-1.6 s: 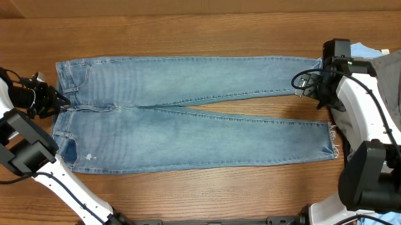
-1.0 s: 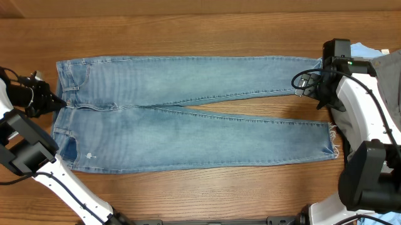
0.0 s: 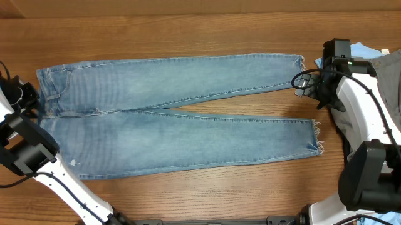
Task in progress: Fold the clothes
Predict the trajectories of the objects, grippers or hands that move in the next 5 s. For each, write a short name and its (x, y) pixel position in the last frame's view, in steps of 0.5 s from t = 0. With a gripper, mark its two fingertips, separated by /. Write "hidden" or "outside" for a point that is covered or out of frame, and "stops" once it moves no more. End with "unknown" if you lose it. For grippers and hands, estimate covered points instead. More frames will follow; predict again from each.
robot's left gripper: (38, 116)/(44, 112) (19, 96)/(44, 75) (24, 93)/(49, 72) stops
robot's right gripper: (302, 93)/(332, 103) (302, 93)/(332, 103) (293, 78)/(312, 87) (290, 70)/(290, 70) (294, 86)/(294, 86) (299, 82)/(299, 82) (286, 76)/(286, 76) (293, 86)/(293, 86) (297, 72)/(315, 76) (307, 47)/(338, 61) (309, 119)/(338, 139)

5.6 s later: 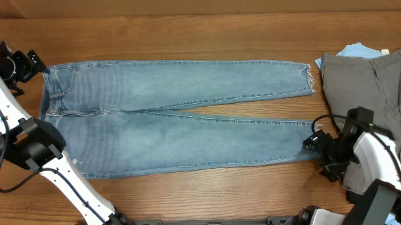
robot's left gripper: (24, 93)/(49, 72) (24, 93)/(49, 72) (24, 93)/(49, 72) (24, 93)/(49, 72) (22, 84)/(45, 63) (48, 110)/(68, 86) (38, 157)/(64, 127) (45, 166)/(66, 135) (60, 176)/(67, 165) (48, 180)/(57, 164) (53, 183)/(60, 169)
robot's right gripper: (303, 148)/(320, 172) (306, 150)/(315, 164) (310, 151)/(314, 157) (313, 154)/(313, 154) (314, 153)/(314, 153) (314, 152)/(314, 152) stops

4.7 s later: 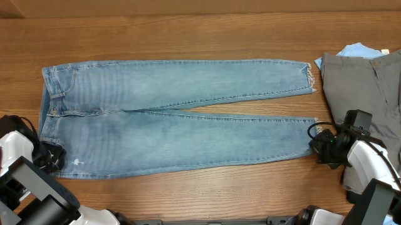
blue jeans: (172, 116) (170, 114) (169, 113) (168, 108) (168, 94) (164, 87) (164, 86) (163, 85) stops
robot's left gripper: (49, 184)/(59, 165) (58, 174)/(59, 172) (57, 173)/(58, 173) (41, 148)/(41, 148) (37, 110)/(37, 110) (29, 94)/(29, 94) (33, 80)/(33, 80) (39, 79)/(39, 79) (43, 79)/(43, 79) (26, 73)/(51, 53) (60, 79)/(81, 60)
robot's right gripper: (314, 149)/(314, 149) (314, 149)/(314, 149) (318, 144)/(318, 144) (320, 119)/(320, 119) (324, 93)/(324, 93) (325, 84)/(325, 84) (321, 75)/(321, 75) (314, 74)/(314, 74) (309, 64)/(309, 64) (290, 36)/(311, 53) (287, 66)/(287, 66)

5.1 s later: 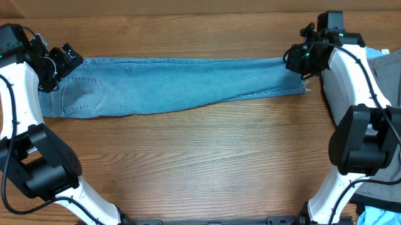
robot's right gripper: (286, 67)/(286, 67) (277, 72)/(277, 72) (235, 77)/(235, 77) (234, 56)/(234, 56) (252, 54)/(252, 54) (253, 61)/(253, 61) (276, 48)/(280, 48) (288, 70)/(292, 72) (274, 87)/(278, 90) (269, 81)/(275, 88) (264, 77)/(275, 87)

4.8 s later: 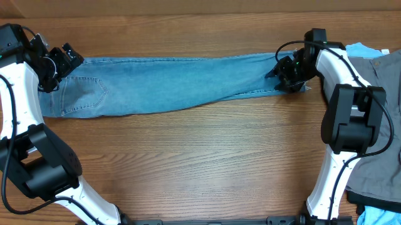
robot's right gripper: (266, 77)/(275, 87) (271, 82)/(285, 90) (290, 78)/(307, 84) (292, 70)/(305, 73) (292, 75)/(303, 77) (287, 74)/(307, 78) (294, 75)/(309, 76) (291, 75)/(304, 76) (290, 77)/(297, 77) stops

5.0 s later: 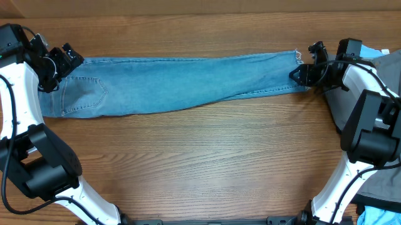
robot's right gripper: (290, 76)/(297, 76) (298, 73)/(299, 73) (304, 76)/(304, 76) (304, 81)/(311, 82) (280, 64)/(285, 65) (283, 73)/(299, 77) (347, 78)/(373, 96) (286, 62)/(289, 63) (271, 86)/(274, 87) (295, 85)/(295, 85) (259, 50)/(259, 50)

